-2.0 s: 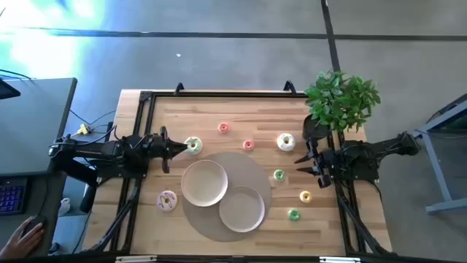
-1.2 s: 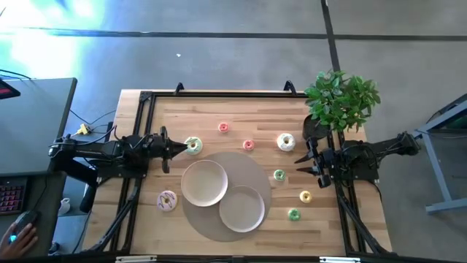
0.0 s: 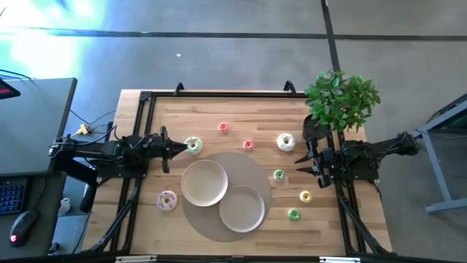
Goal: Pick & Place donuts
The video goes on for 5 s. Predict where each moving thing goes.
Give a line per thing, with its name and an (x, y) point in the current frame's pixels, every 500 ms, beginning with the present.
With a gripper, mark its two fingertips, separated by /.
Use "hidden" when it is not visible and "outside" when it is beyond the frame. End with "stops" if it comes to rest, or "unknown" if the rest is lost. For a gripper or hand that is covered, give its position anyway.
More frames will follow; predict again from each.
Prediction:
large white donut: (286, 142) (286, 142) (286, 142) (286, 142) (286, 142) (286, 142) (286, 142) (286, 142) (286, 142) (280, 143) (252, 179)
robot's left gripper: (188, 146)/(188, 148) (188, 146)/(188, 148) (188, 146)/(188, 148) (188, 146)/(188, 148) (187, 145)/(188, 147) (187, 143)/(187, 144) (182, 133)/(183, 137) (186, 130)/(188, 138) stops
robot's right gripper: (296, 169)/(294, 163) (296, 169)/(294, 163) (296, 169)/(294, 163) (296, 169)/(294, 163) (297, 169)/(295, 163) (295, 145)/(296, 140) (287, 151)/(288, 145) (281, 150)/(284, 145) (283, 149)/(285, 145) (278, 151)/(278, 150) (258, 182)/(258, 182)

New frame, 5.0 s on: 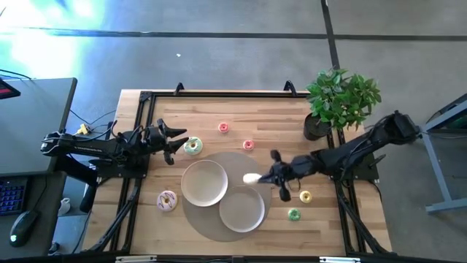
large white donut: (252, 179) (245, 192) stops
large mint donut: (193, 145) (193, 145) (193, 145) (193, 145) (193, 145) (194, 145) (210, 148) (223, 160) (228, 177) (233, 195) (235, 201)
grey-beige plate: (242, 209) (242, 204) (243, 201) stops
robot's left gripper: (188, 131)/(189, 138) (189, 138)/(191, 145) (190, 141)/(191, 147) (191, 146)/(192, 151) (192, 144)/(196, 150) (196, 144)/(201, 149) (208, 147)/(209, 148) (230, 184)/(230, 185) (239, 203)/(239, 205) (235, 202)/(236, 209) (205, 192)/(207, 199)
robot's right gripper: (258, 182)/(258, 182) (247, 202)/(247, 202) (249, 207)/(248, 202) (245, 194)/(243, 185) (241, 182)/(240, 174) (241, 176)/(241, 168) (241, 176)/(241, 168) (244, 174)/(244, 165) stops

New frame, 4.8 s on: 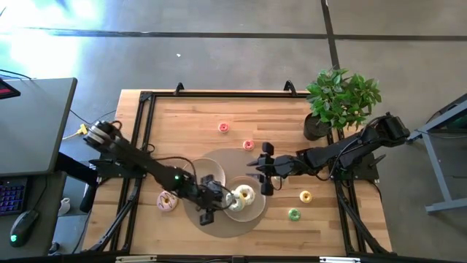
large pink striped donut: (167, 200) (167, 200) hidden hidden (186, 211) (215, 210) (228, 208) (232, 207) (234, 208) (235, 206) (237, 202)
robot's left gripper: (221, 201)/(222, 208) (180, 191)/(182, 198) (166, 202)/(170, 207) (172, 210)/(172, 211) (186, 219)/(186, 219) (218, 217)/(218, 217) (224, 211)/(224, 211) (231, 209)/(231, 209) (230, 213)/(230, 213) (232, 209)/(232, 209) (236, 205)/(236, 205)
robot's right gripper: (247, 175)/(247, 166) (247, 176)/(248, 167) (249, 176)/(249, 168) (249, 181)/(248, 173) (244, 191)/(242, 182) (244, 207)/(241, 200) (243, 204)/(240, 197) (243, 207)/(240, 199) (242, 204)/(239, 196) (245, 211)/(240, 202) (244, 207)/(241, 200)

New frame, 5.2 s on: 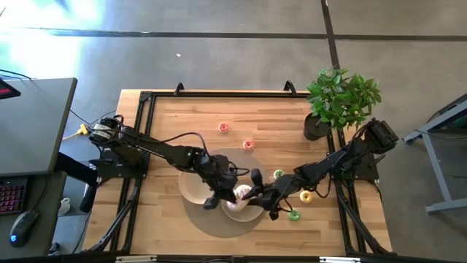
large pink striped donut: (237, 201) (245, 196) (258, 194) (254, 195) stops
small green donut: (293, 214) (293, 214) hidden hidden hidden hidden (293, 214) (293, 214) (293, 214) (266, 194) (238, 175)
robot's left gripper: (237, 201)/(236, 202) (241, 188)/(239, 195) (240, 188)/(239, 194) (241, 187)/(239, 194) (240, 187)/(239, 194) (236, 186)/(234, 192) (209, 162)/(209, 169) (188, 144)/(189, 151) (194, 154)/(195, 160) stops
robot's right gripper: (245, 205)/(243, 201) (251, 201)/(251, 201) (261, 198)/(261, 197) (256, 202)/(256, 201) (260, 215)/(257, 208) (267, 202)/(266, 193) (279, 187)/(280, 178) (292, 205)/(292, 197) (295, 217)/(294, 209) (288, 211)/(288, 210) (245, 166)/(245, 166)

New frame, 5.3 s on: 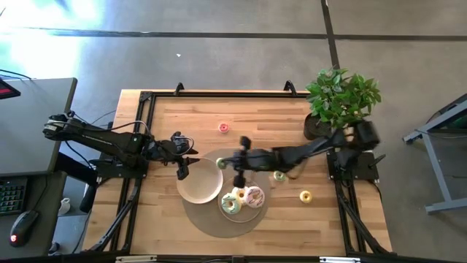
small green donut: (221, 163) (212, 167) (202, 170) (202, 170) (202, 170) hidden hidden hidden (202, 170) hidden hidden
robot's left gripper: (199, 153)/(200, 159) (199, 152)/(200, 158) (199, 152)/(200, 158) (210, 146)/(213, 151) (219, 130)/(222, 135) (225, 128)/(227, 133) (227, 132)/(227, 132) (208, 158)/(208, 158) (190, 175)/(190, 175) (191, 174)/(193, 177) (210, 167)/(213, 174)
robot's right gripper: (223, 161)/(223, 161) (209, 170)/(209, 169) (214, 171)/(214, 166) (262, 161)/(263, 155) (265, 174)/(265, 168) (262, 168)/(263, 163) stops

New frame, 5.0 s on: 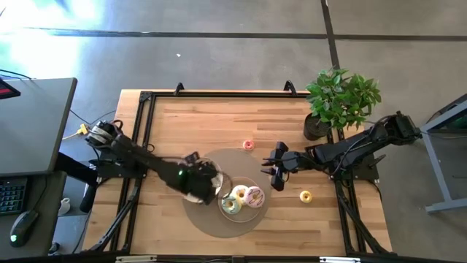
small red donut: (248, 145) (248, 145) (248, 145) (250, 144) hidden hidden hidden hidden (213, 174) stops
robot's left gripper: (210, 167)/(213, 174) (243, 151)/(245, 158) (249, 144)/(251, 150) (250, 143)/(250, 144) (232, 153)/(232, 153) (203, 182)/(203, 183) (212, 180)/(212, 181) (215, 176)/(217, 182) (200, 164)/(202, 170) (173, 161)/(176, 167) (178, 171)/(182, 176)
robot's right gripper: (261, 171)/(262, 166) (272, 179)/(273, 174) (280, 175)/(281, 171) (280, 176)/(281, 171) (280, 176)/(281, 171) (277, 176)/(278, 171) (273, 176)/(274, 172) (273, 176)/(274, 171) (275, 183)/(275, 178) (278, 183)/(279, 178) (280, 179)/(281, 175)

